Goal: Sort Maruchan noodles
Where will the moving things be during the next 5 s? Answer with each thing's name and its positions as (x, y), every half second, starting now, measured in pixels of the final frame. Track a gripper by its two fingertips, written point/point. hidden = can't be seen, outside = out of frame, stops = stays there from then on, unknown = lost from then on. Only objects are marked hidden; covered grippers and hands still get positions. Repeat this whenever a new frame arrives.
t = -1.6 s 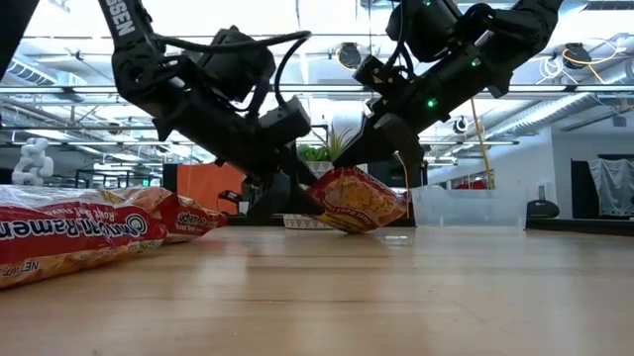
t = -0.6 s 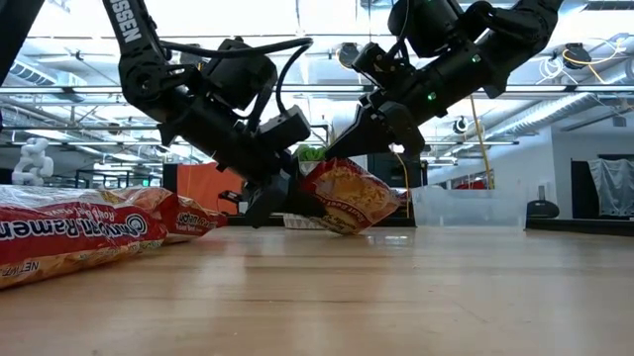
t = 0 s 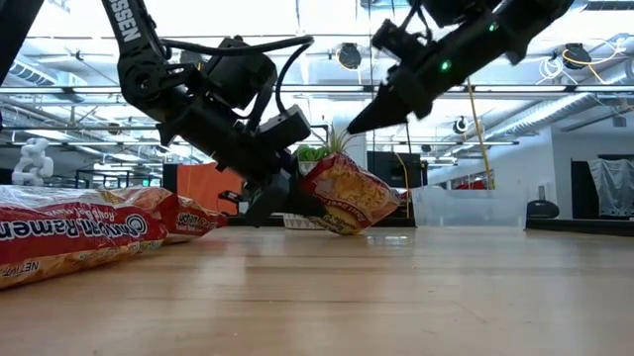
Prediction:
red and yellow Maruchan ramen packet: (347, 195) (349, 177) (351, 164) (355, 165) (358, 162) (376, 142) (402, 118) (437, 92) (465, 98) (467, 127) (459, 150)
robot's left gripper: (323, 201)/(324, 212) (327, 171)/(330, 179) (331, 172)/(334, 179) (331, 175)/(333, 182) (327, 169)/(332, 179) (314, 123)/(328, 136) (288, 99)/(299, 103) (284, 104)/(297, 106) (277, 109)/(288, 110) (288, 91)/(303, 95) (295, 87)/(310, 89)
robot's right gripper: (354, 129)/(356, 127) (373, 136)/(375, 132) (360, 148)/(360, 143) (350, 164)/(349, 157) (351, 161)/(350, 155) (372, 139)/(373, 134) (397, 113)/(402, 111) (437, 74)/(444, 77) (460, 82)/(471, 84) (464, 116)/(475, 119) (449, 142)/(460, 143)

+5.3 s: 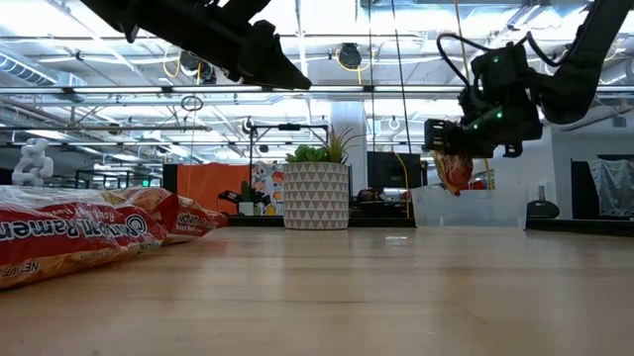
red and yellow Maruchan ramen packet: (453, 163) (445, 164) (445, 173) (459, 193) (473, 213) stops
robot's left gripper: (296, 86)/(311, 87) (296, 86)/(311, 86) (296, 87)/(311, 87) (296, 88)/(310, 87) (290, 100)/(304, 102) (257, 135)/(262, 135) (240, 147)/(254, 138) (236, 155)/(252, 145) (230, 189)/(245, 197) (214, 212)/(228, 226) (201, 226)/(209, 234)
robot's right gripper: (447, 148)/(459, 149) (440, 155)/(452, 158) (437, 155)/(450, 158) (433, 154)/(454, 157) (414, 124)/(433, 132) (412, 79)/(428, 88) (414, 75)/(430, 85) (408, 76)/(423, 89) (409, 65)/(423, 77) stops

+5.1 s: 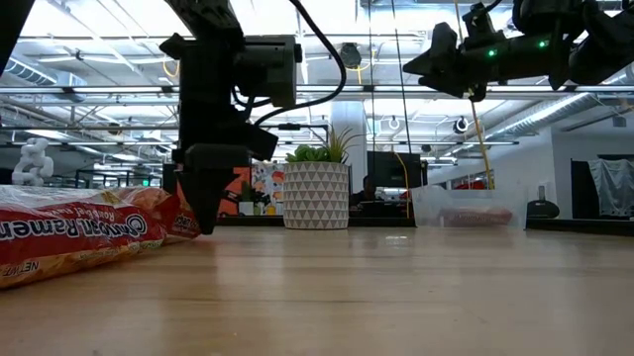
red and yellow Maruchan ramen packet: (143, 215) (142, 213) (161, 206) (200, 183) (223, 144) (204, 110) (185, 76) (166, 42) (156, 33) (146, 24) (145, 22)
robot's left gripper: (202, 227)/(207, 234) (202, 230)/(202, 231) (221, 208)/(221, 209) (262, 157)/(262, 157) (295, 101)/(295, 101) outside outside outside outside outside outside
robot's right gripper: (408, 68)/(422, 80) (408, 68)/(423, 79) (408, 72)/(422, 83) (398, 69)/(405, 80) (391, 58)/(383, 69) (383, 38)/(366, 54) (335, 17)/(315, 40) outside/(274, 8) outside outside outside

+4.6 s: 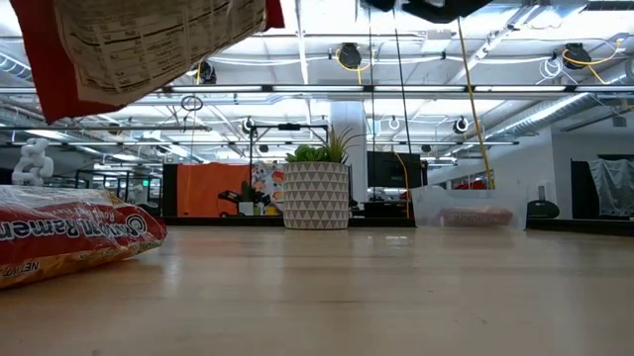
red and yellow Maruchan ramen packet: (144, 22) (145, 22) (147, 22) (149, 22) (149, 65) (168, 104) (223, 146) (302, 114) (383, 133) (434, 143) (491, 189)
robot's right gripper: outside outside outside outside outside (255, 33)/(248, 32) (271, 101)/(267, 98) (325, 75)/(323, 73) (392, 99)/(392, 97) (444, 109)/(445, 106) (485, 111)/(487, 107)

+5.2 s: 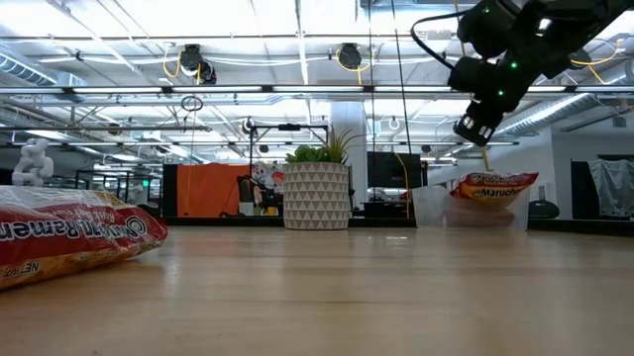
red and yellow Maruchan ramen packet: (491, 190) (491, 190) (491, 190) (491, 190) (490, 190) (475, 175) (459, 161) (459, 168) (463, 180) (467, 192) (469, 196)
robot's right gripper: (480, 117)/(482, 114) (463, 140)/(464, 138) (471, 156)/(475, 147) (484, 177)/(482, 161) (490, 175)/(490, 168) (473, 153)/(473, 153) (464, 133)/(464, 133) (458, 137)/(458, 137) (456, 156)/(456, 156) (458, 171)/(458, 171) (457, 172)/(461, 164)

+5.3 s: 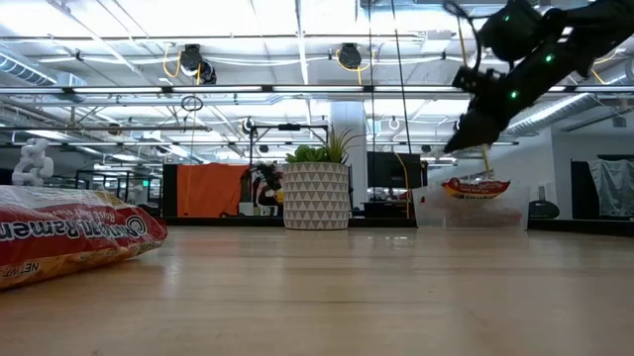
red and yellow Maruchan ramen packet: (67, 233) (67, 233) (67, 233) (67, 233) (67, 233) (67, 233) (68, 233) (69, 233) (73, 232) (84, 232) (121, 209)
robot's left gripper: outside outside (150, 20)/outside outside outside outside outside outside outside outside outside
robot's right gripper: (449, 149)/(454, 143) (427, 94)/(431, 95) (422, 67)/(425, 72) (422, 66)/(426, 73) (423, 69)/(427, 76) (425, 65)/(427, 73) (429, 55)/(428, 64) (429, 55)/(428, 64) (429, 55)/(428, 64) (428, 54)/(428, 63) (426, 49)/(425, 57)

